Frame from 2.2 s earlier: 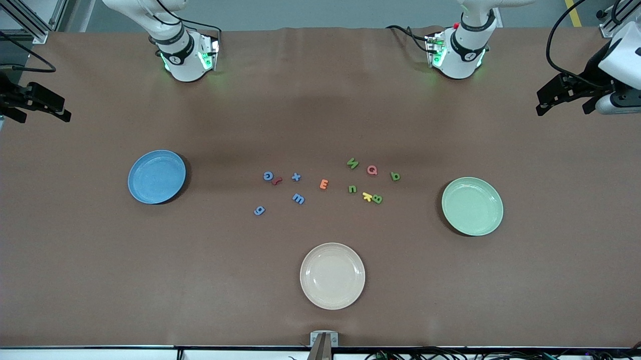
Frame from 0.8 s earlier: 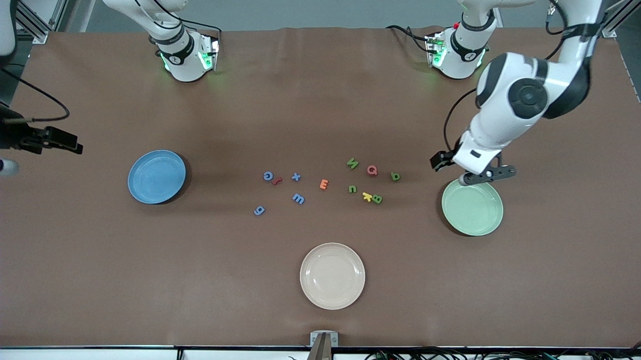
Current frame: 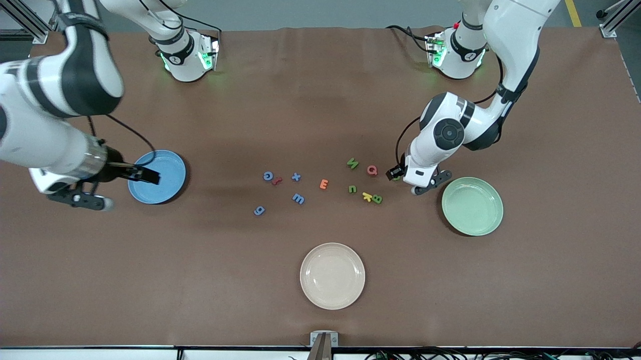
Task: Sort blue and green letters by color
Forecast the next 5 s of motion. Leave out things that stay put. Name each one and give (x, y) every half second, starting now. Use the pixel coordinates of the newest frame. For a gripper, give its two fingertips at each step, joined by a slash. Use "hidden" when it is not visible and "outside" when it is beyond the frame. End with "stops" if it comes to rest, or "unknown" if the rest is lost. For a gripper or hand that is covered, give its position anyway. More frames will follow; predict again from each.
green letter p: (395, 176) hidden hidden hidden hidden hidden (476, 198) stops
robot's left gripper: (391, 177)/(407, 168) (389, 177)/(403, 169) (389, 178)/(400, 172) (392, 178)/(399, 174) (399, 184)/(405, 180) (442, 197)/(448, 192) (477, 200)/(484, 196) (478, 199)/(485, 195) (474, 201)/(486, 194) (466, 196)/(493, 186) (416, 183)/(442, 173)
robot's right gripper: (126, 174)/(158, 181) (184, 166)/(211, 181) (233, 160)/(259, 169) (245, 163)/(271, 165) (254, 167)/(275, 168) (256, 170)/(276, 171) (257, 173)/(275, 173) (260, 176)/(276, 176) (260, 176)/(275, 176) (262, 177)/(271, 177) (231, 182)/(241, 182)

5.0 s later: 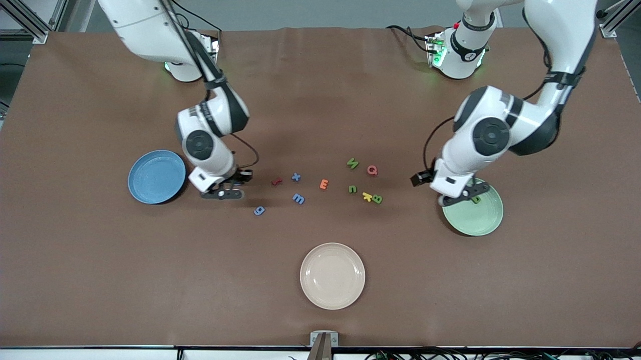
robot's left gripper: (416, 183)/(442, 173) (372, 178)/(390, 168) (348, 183)/(364, 179) (344, 188)/(358, 185) (347, 191)/(361, 188) (344, 188)/(357, 185) (348, 190)/(356, 188) (364, 201)/(371, 199) (416, 210)/(424, 208) (465, 202)/(473, 198) (479, 200)/(486, 197)
robot's right gripper: (231, 182)/(241, 182) (172, 184)/(181, 182) (159, 182)/(168, 180) (147, 181)/(169, 176) (172, 180)/(198, 178) (208, 186)/(235, 191) (215, 189)/(240, 198) (221, 194)/(245, 207) (245, 197)/(265, 212) (250, 203)/(266, 216) (254, 205)/(266, 214)

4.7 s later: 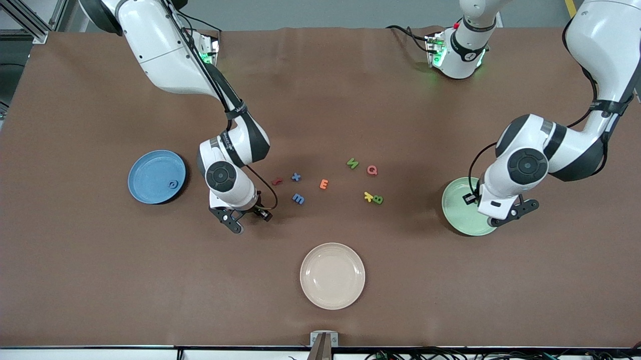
blue lowercase g: (259, 211) (259, 211) (259, 211) hidden hidden (156, 173) (162, 174) stops
robot's left gripper: (475, 198)/(482, 194) (481, 201)/(488, 198) (475, 200)/(482, 197) (478, 200)/(485, 197) (473, 202)/(489, 196) (456, 203)/(481, 193) (431, 194)/(456, 185) (388, 178)/(412, 168) (363, 169)/(386, 159) (355, 170)/(375, 159) (351, 168)/(366, 154)
robot's right gripper: (251, 204)/(266, 216) (255, 205)/(265, 214) (258, 207)/(264, 211) (248, 204)/(254, 208) (191, 194)/(198, 198) (157, 172)/(164, 174) (143, 165)/(154, 169) (140, 162)/(166, 168) (194, 156)/(219, 165) (245, 159)/(271, 167) (272, 170)/(296, 178)

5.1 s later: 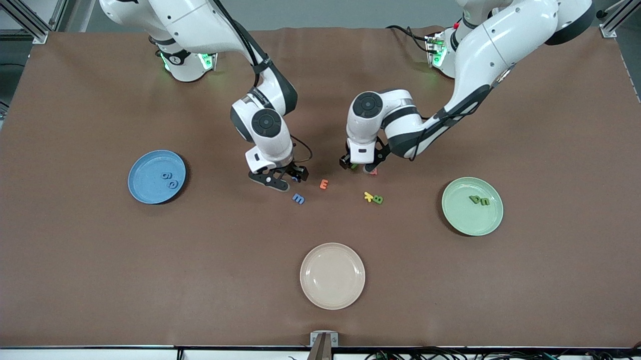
blue letter x: (296, 177) hidden hidden hidden hidden hidden hidden hidden (165, 166) (174, 168) hidden
robot's left gripper: (348, 166)/(362, 152) (345, 168)/(358, 155) (346, 169)/(358, 157) (347, 169)/(357, 159) (354, 175)/(360, 168) (390, 193)/(398, 186) (444, 203)/(453, 196) (486, 198)/(496, 194) (477, 192)/(487, 188) (475, 194)/(484, 190) (475, 196)/(483, 192)
robot's right gripper: (276, 171)/(300, 180) (285, 175)/(308, 184) (287, 174)/(306, 183) (293, 176)/(303, 181) (295, 177)/(302, 180) (270, 178)/(277, 181) (217, 174)/(225, 177) (171, 163)/(179, 164) (152, 161)/(162, 163) (142, 161)/(169, 164) (170, 164)/(197, 169)

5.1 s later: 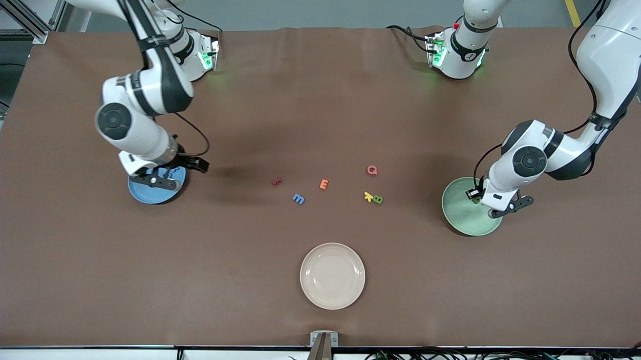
robot's left gripper: (474, 196)/(484, 192) (465, 202)/(489, 192) (428, 207)/(450, 194) (387, 204)/(405, 188) (370, 207)/(381, 192) (375, 208)/(383, 193) (376, 205)/(380, 198) (386, 208)/(390, 202) (420, 217)/(424, 210) (461, 212)/(467, 207) (483, 202)/(490, 198)
robot's right gripper: (177, 165)/(205, 170) (237, 176)/(262, 185) (276, 187)/(300, 197) (287, 194)/(311, 204) (286, 195)/(309, 205) (288, 196)/(307, 205) (293, 199)/(303, 204) (285, 199)/(294, 204) (235, 199)/(246, 203) (170, 179)/(182, 180) (136, 170)/(147, 170)

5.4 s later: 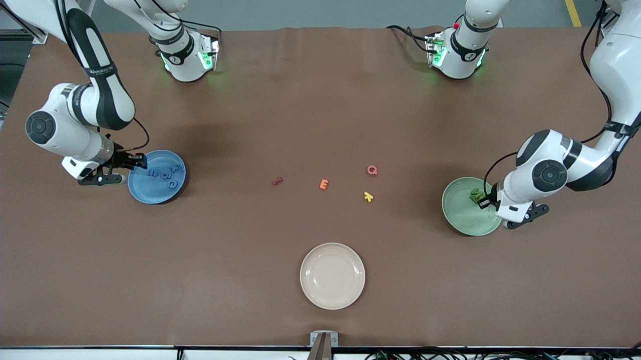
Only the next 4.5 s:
robot's left gripper: (485, 202)/(492, 199) (483, 203)/(490, 200) (480, 204)/(487, 201) (480, 205)/(487, 201) (477, 208)/(493, 200) (474, 211)/(497, 200) (469, 212)/(492, 201) (436, 210)/(457, 197) (422, 210)/(442, 198) (401, 217)/(429, 206)
robot's right gripper: (132, 167)/(145, 166) (123, 168)/(149, 166) (83, 167)/(114, 164) (64, 168)/(100, 166) (44, 168)/(84, 165) (41, 171)/(81, 168) (40, 155)/(80, 153) (22, 130)/(63, 128) (34, 127)/(75, 123) (32, 128)/(74, 124)

